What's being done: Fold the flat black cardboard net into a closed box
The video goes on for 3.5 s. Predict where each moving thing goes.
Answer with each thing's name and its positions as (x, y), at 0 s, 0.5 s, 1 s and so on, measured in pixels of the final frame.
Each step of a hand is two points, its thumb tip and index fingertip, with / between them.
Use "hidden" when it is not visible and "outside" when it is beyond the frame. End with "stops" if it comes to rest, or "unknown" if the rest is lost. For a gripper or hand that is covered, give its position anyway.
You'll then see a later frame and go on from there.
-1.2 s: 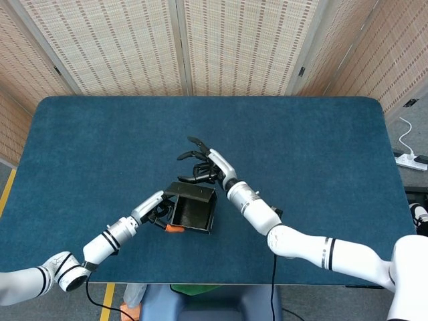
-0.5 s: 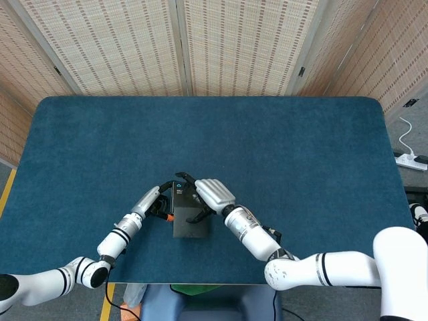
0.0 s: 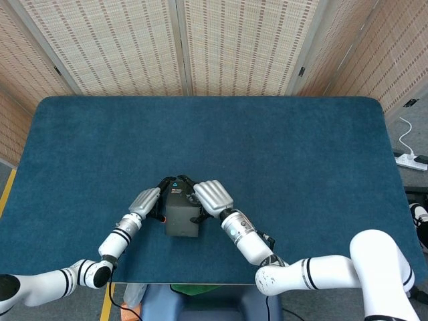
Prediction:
black cardboard box: (183, 209) (185, 204) (187, 201) (187, 197) (187, 194) (187, 201) stops
left robot hand: (167, 220)/(175, 179) (156, 217)/(161, 175) (153, 219)/(158, 176) (154, 221)/(161, 179) (153, 221)/(160, 178) (137, 216)/(140, 173) (96, 215)/(89, 172) (74, 231)/(62, 187)
right robot hand: (191, 220)/(179, 178) (195, 216)/(181, 184) (195, 215)/(183, 195) (194, 211)/(184, 197) (193, 209)/(183, 195) (209, 208)/(194, 185) (277, 205)/(269, 172) (346, 228)/(348, 189)

